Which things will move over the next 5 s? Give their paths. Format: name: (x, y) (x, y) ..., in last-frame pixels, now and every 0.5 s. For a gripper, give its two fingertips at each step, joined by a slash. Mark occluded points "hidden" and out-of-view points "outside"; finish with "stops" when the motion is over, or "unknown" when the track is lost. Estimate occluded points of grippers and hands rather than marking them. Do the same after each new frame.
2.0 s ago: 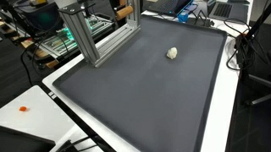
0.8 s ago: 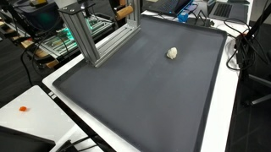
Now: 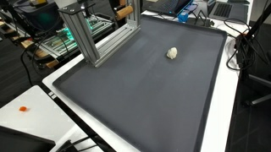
wooden dough roller: (123, 6) (123, 6) (123, 6) (123, 6) (123, 6) (123, 6) (124, 5) (129, 2) (152, 0) (156, 0) (167, 7)

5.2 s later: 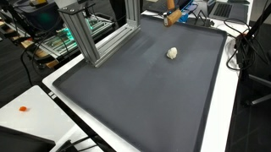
wooden dough roller: (171, 11) (174, 29) (174, 38) (172, 41) (169, 41) (168, 41) (171, 43) (175, 44) (174, 43) (170, 41) (170, 42)
gripper: outside (171, 8)/(176, 6) (171, 20)/(177, 18) (170, 23)/(175, 21) (167, 24)/(172, 22) (165, 25)/(170, 22) (169, 26)/(174, 23) (173, 27)/(178, 24) (171, 27)/(177, 24) (166, 24)/(173, 22) (168, 25)/(176, 23)

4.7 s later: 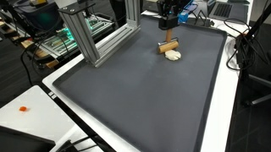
wooden dough roller: (169, 40) (172, 43) (173, 43) (173, 41) (174, 42) (175, 44) (176, 42) (176, 40) (177, 43) (178, 48) (179, 50)
gripper: (166, 25)/(174, 22) (169, 27)/(178, 25) (170, 28)/(179, 26) (170, 26)/(179, 24) (169, 24)/(178, 22) (172, 26)/(181, 25) (173, 29)/(183, 28) (174, 25)/(183, 24) (174, 25)/(184, 25) (176, 30)/(186, 30) (176, 32)/(186, 32)

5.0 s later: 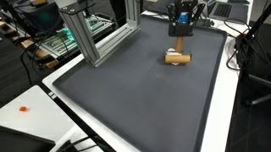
wooden dough roller: (179, 50) (179, 47) (178, 43) (175, 39) (175, 39) (176, 43) (177, 48) (178, 49) (177, 48) (174, 44) (170, 40)
gripper: (176, 32)/(186, 32) (177, 30)/(186, 29) (176, 27)/(185, 26) (173, 22)/(181, 21) (174, 23)/(183, 23) (175, 25)/(185, 25) (175, 32)/(185, 31) (175, 32)/(185, 31) (175, 31)/(184, 30) (173, 28)/(181, 26) (169, 24)/(176, 22)

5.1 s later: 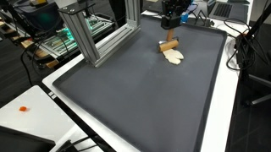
wooden dough roller: (169, 39) (166, 37) (163, 30) (158, 17) (148, 11) (138, 8) (132, 6) (128, 5) (126, 5) stops
gripper: (169, 24)/(176, 22) (165, 22)/(172, 20) (162, 14)/(169, 11) outside outside outside outside outside outside outside outside

